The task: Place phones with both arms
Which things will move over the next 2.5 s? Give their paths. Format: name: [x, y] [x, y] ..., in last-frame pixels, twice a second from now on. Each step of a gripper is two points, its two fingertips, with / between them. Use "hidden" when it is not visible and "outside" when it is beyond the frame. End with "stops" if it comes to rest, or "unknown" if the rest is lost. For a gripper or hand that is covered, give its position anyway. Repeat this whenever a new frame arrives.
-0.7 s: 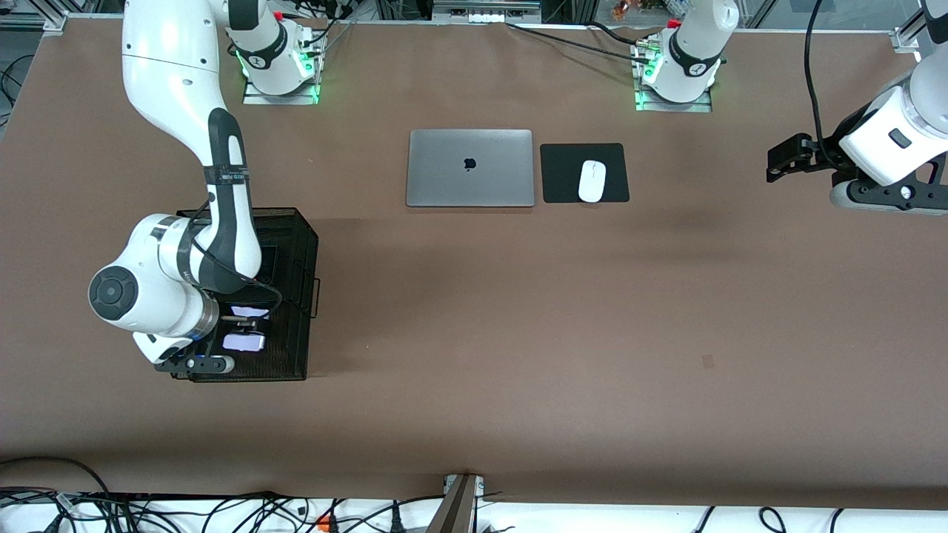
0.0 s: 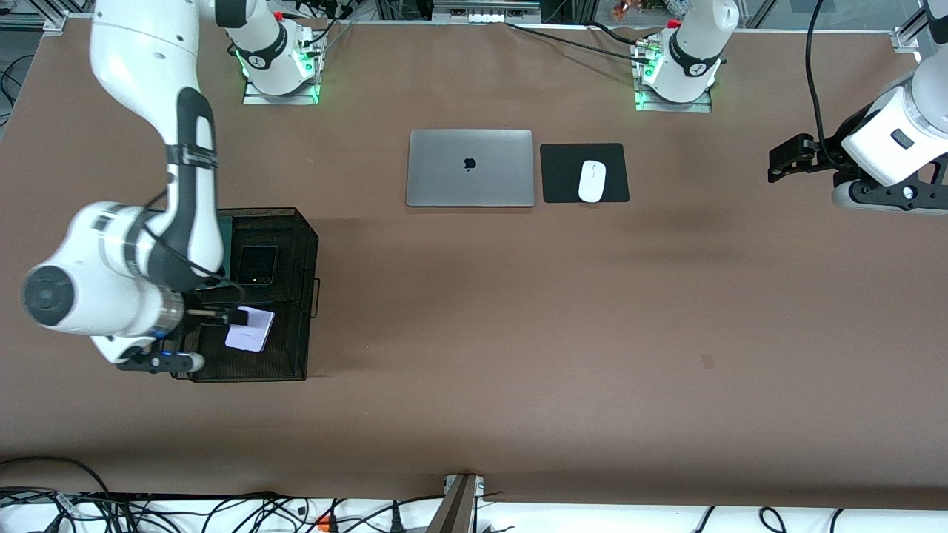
robot's right gripper: [202, 319]/[245, 320] [164, 281]/[208, 284] [139, 261]/[182, 264] [138, 259]/[182, 261] [147, 254]/[195, 259] [132, 259]/[183, 264]

